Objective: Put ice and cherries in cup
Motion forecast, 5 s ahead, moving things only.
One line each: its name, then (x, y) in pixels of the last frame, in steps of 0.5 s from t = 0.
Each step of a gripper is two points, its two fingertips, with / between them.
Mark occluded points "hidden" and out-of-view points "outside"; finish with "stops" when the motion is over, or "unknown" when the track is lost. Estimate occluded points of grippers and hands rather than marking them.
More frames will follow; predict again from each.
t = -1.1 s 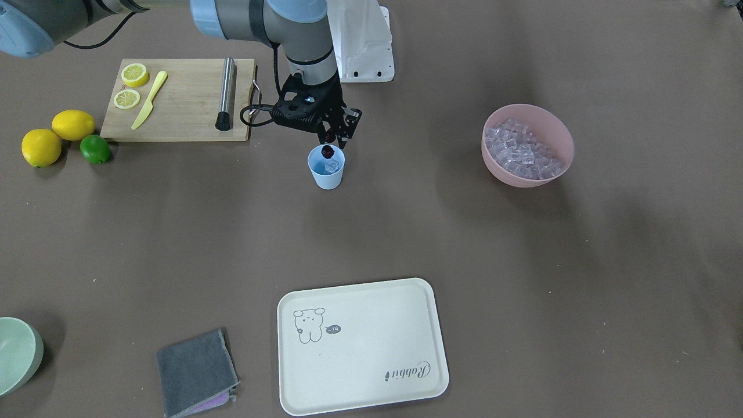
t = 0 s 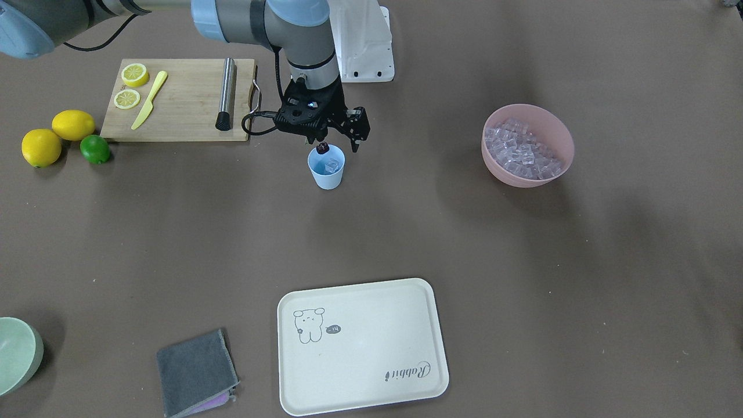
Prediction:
dark red cherry: (323, 149) hidden hidden hidden hidden (331, 165) stops
robot's left gripper: outside outside outside outside outside outside/(736, 92) outside/(733, 94) outside/(731, 97) outside/(722, 99) stops
robot's right gripper: (355, 150)/(315, 142) (357, 162)/(318, 153) (352, 169)/(311, 160) (276, 171)/(228, 164) (126, 173)/(68, 171) outside outside outside outside outside outside

